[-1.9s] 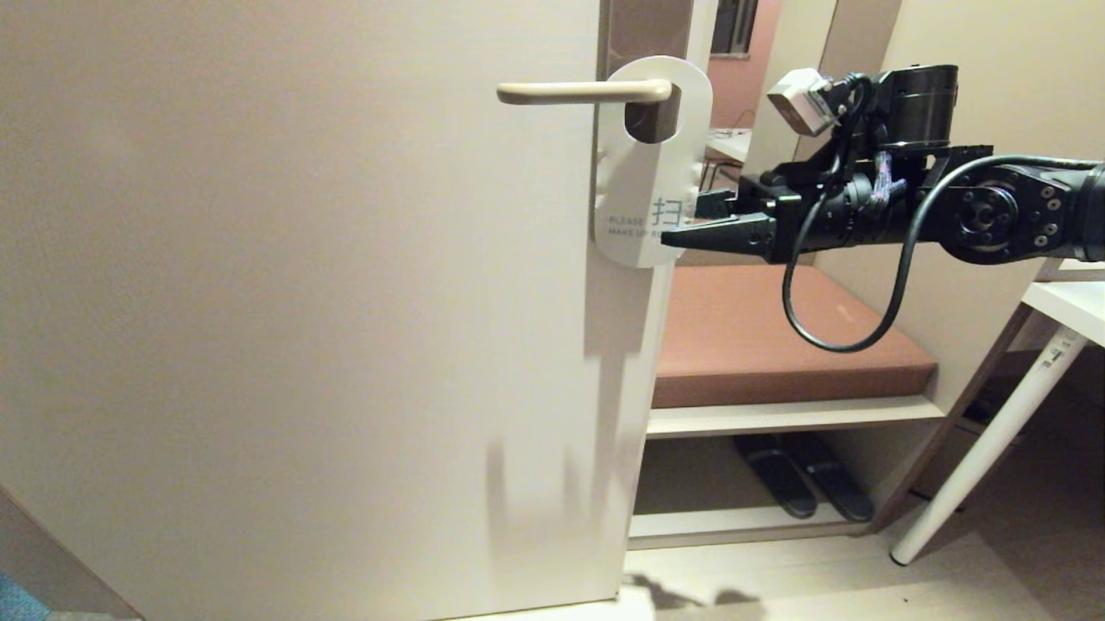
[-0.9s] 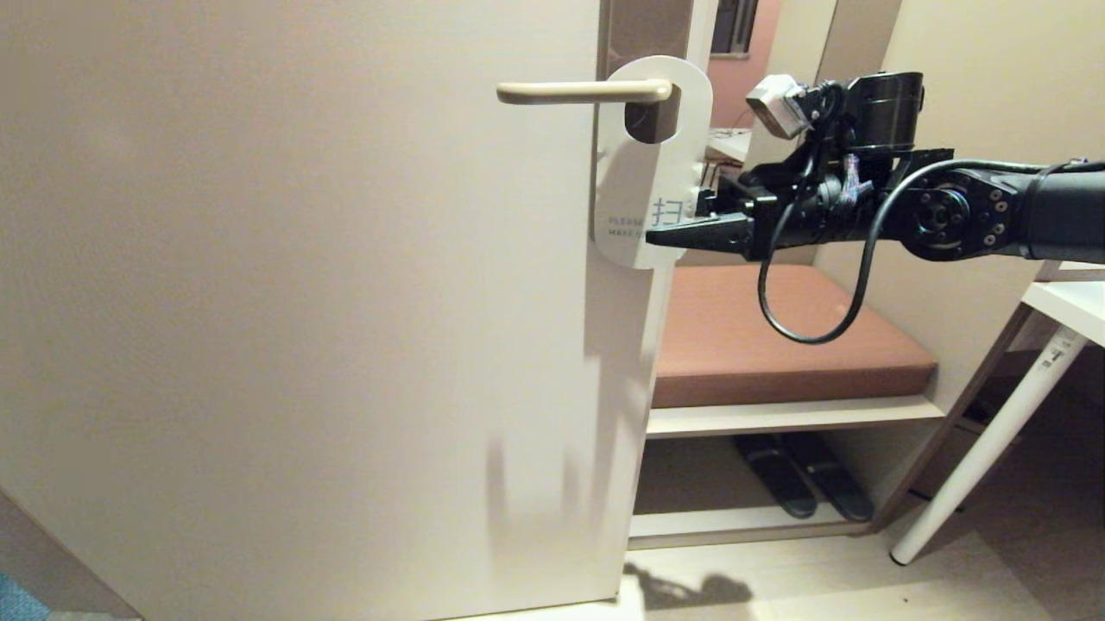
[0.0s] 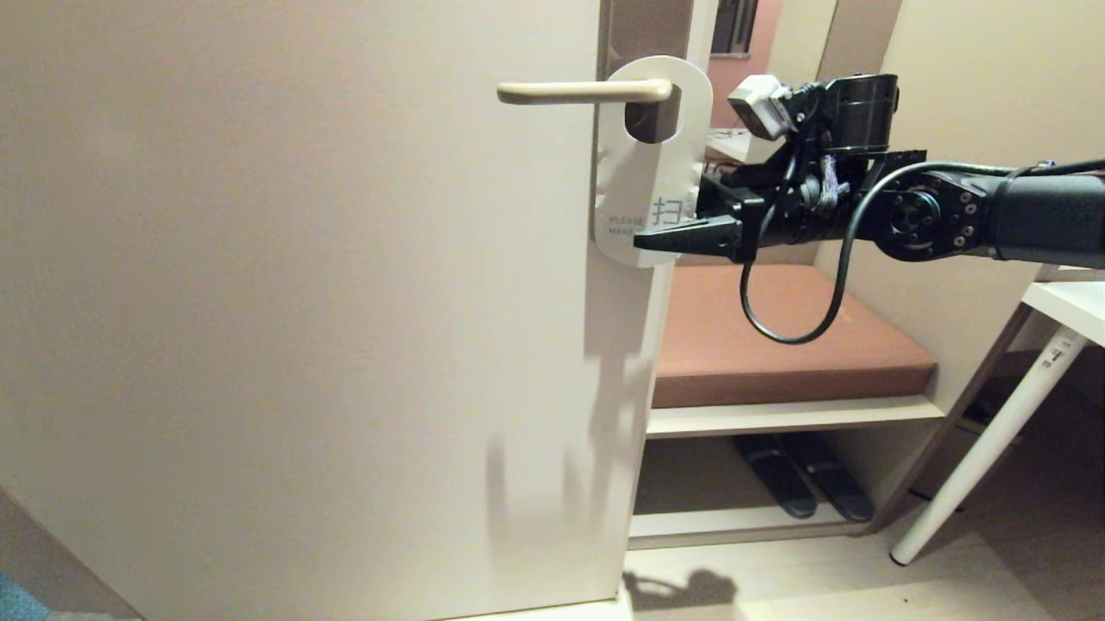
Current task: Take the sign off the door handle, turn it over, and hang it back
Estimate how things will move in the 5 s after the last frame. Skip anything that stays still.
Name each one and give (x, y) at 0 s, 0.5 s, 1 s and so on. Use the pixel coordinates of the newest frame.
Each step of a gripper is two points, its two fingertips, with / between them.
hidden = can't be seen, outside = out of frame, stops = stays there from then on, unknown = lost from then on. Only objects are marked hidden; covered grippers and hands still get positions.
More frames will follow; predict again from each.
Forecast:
robot's right gripper: (635, 234)/(619, 200) (626, 224)/(612, 189) (630, 223)/(618, 189) (633, 219)/(620, 185) (633, 216)/(621, 183) (635, 212)/(622, 178) (634, 201)/(625, 179) (632, 186)/(632, 186) stops

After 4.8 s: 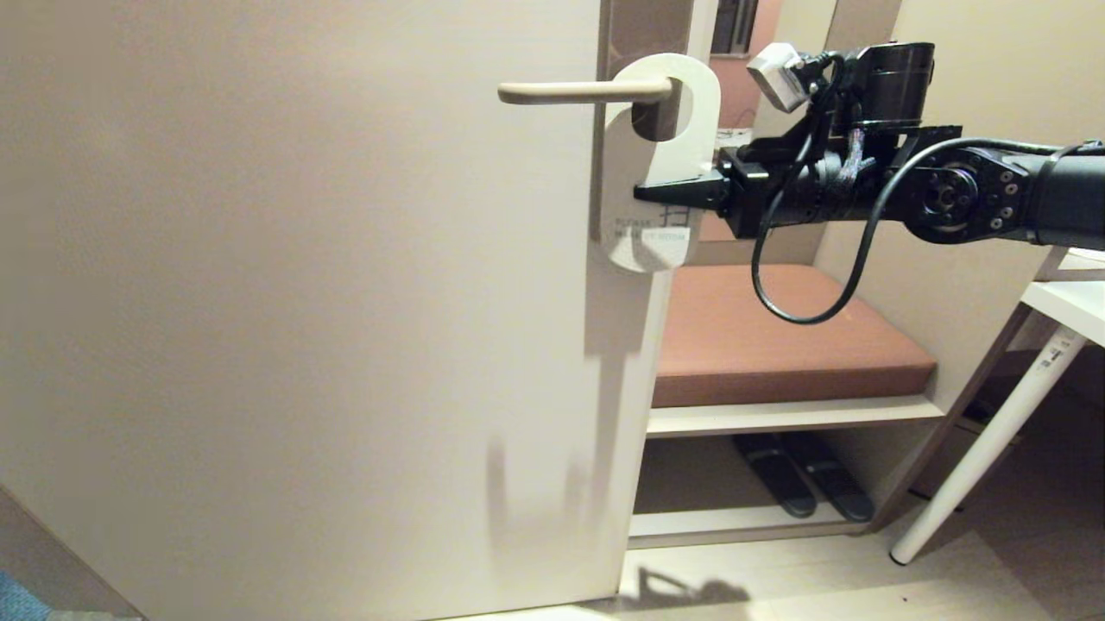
white door hanger sign: (660, 162) (663, 159) (660, 159) (661, 157) (659, 150) (653, 150) (645, 153) (636, 155) (615, 158) (585, 155) (552, 155)
robot's right gripper: (637, 186)/(637, 186) (638, 182)/(638, 181) (632, 179)/(633, 178) (632, 178)/(633, 177) (635, 168)/(636, 167) (628, 169)/(630, 168) (622, 175)/(624, 174) (613, 175)/(615, 174) (595, 178)/(598, 177) (565, 170)/(568, 169) (536, 159)/(539, 158)

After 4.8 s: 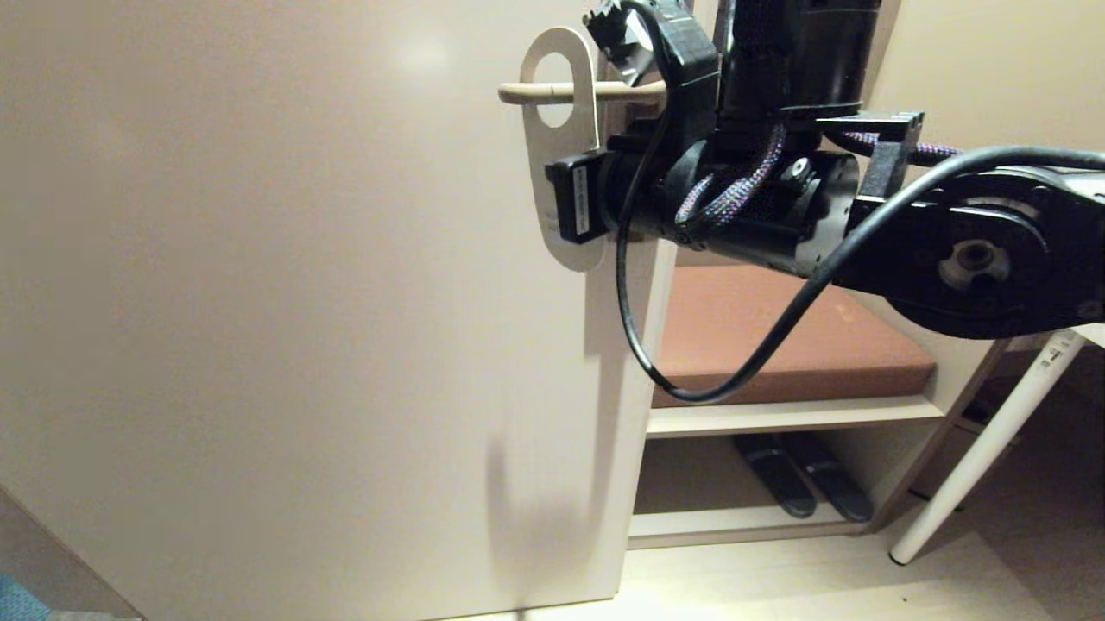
white door hanger sign: (563, 150) (535, 161) (514, 165) (491, 173) (478, 167) (523, 133) (645, 107) (767, 81) (932, 170) (1088, 310) (1095, 431)
robot's right gripper: (546, 161)/(549, 160) (519, 170)/(522, 169) (504, 165)/(507, 164) (478, 183)/(480, 182) (462, 182)/(465, 181) (466, 146)/(469, 146) (517, 93)/(521, 92) (678, 71)/(682, 70) (922, 175)/(925, 174) (1073, 305)/(1077, 305) outside

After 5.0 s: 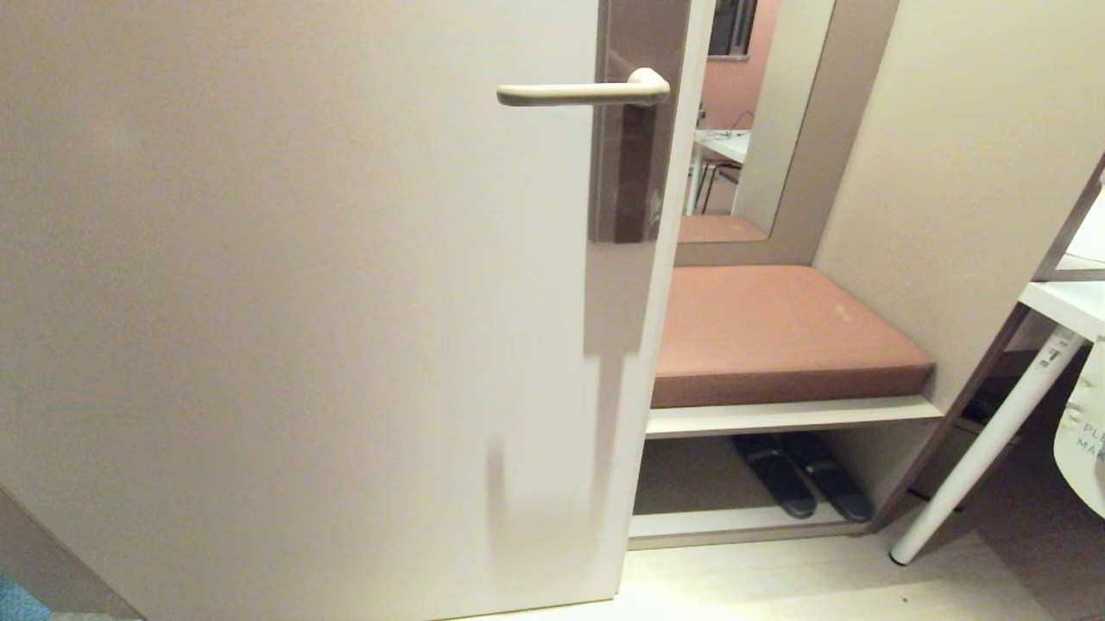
white door hanger sign: (1095, 431) (1090, 507) (1086, 575) (1089, 591) (1093, 599) (1101, 615) hidden hidden hidden hidden hidden
robot's right gripper: outside outside (1103, 611)/outside outside outside outside stops

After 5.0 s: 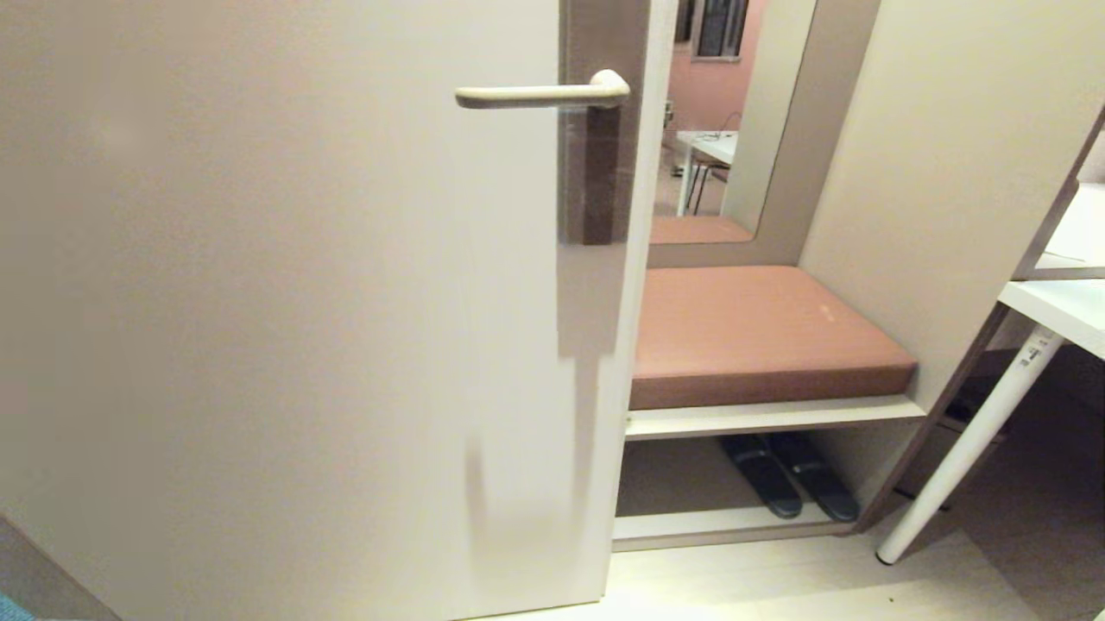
robot's right gripper: outside outside outside outside outside outside outside outside outside outside (1099, 297)/(1102, 297)

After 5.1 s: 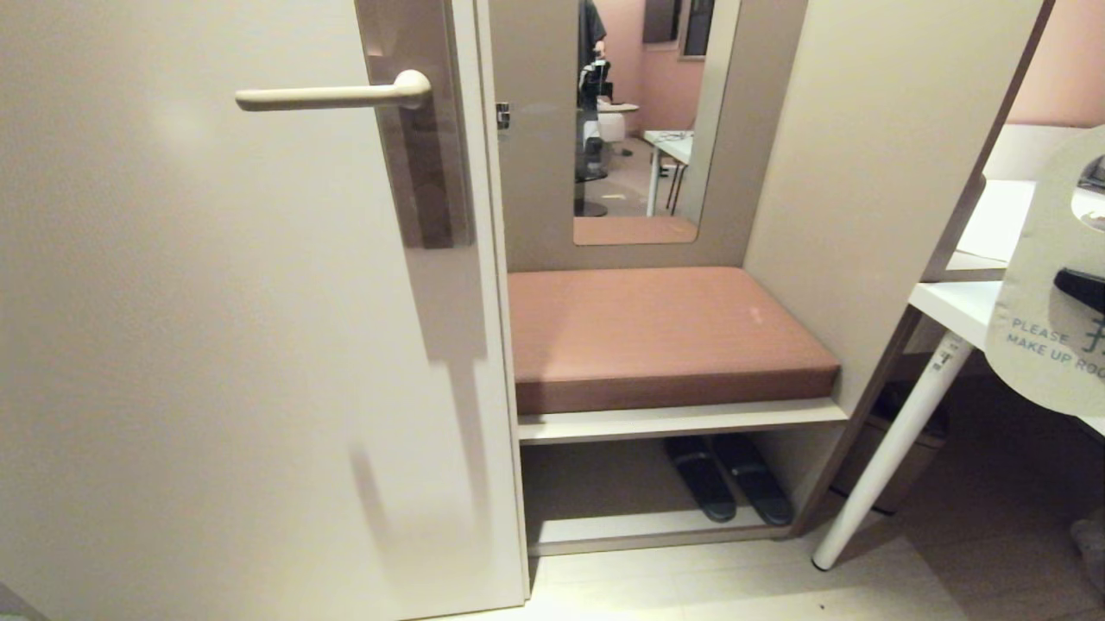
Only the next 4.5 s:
white door hanger sign: (1079, 273) (982, 246) (885, 219) (829, 194) (801, 170) (774, 147) (726, 151) (664, 157) (622, 169) (613, 166)
robot's left gripper: outside outside outside outside outside (95, 388)/(97, 390) (281, 318)/(282, 319) (395, 356)/(396, 358) (413, 362)/(422, 379) (426, 337)/(460, 397)
robot's right gripper: (1058, 270)/(1061, 270) (938, 198)/(939, 197) (833, 227)/(833, 225) (759, 211)/(759, 209) (732, 216)/(732, 214) (730, 178)/(730, 177) (705, 164)/(705, 163) (622, 191)/(622, 189) (583, 201)/(583, 199) (573, 199)/(573, 197)

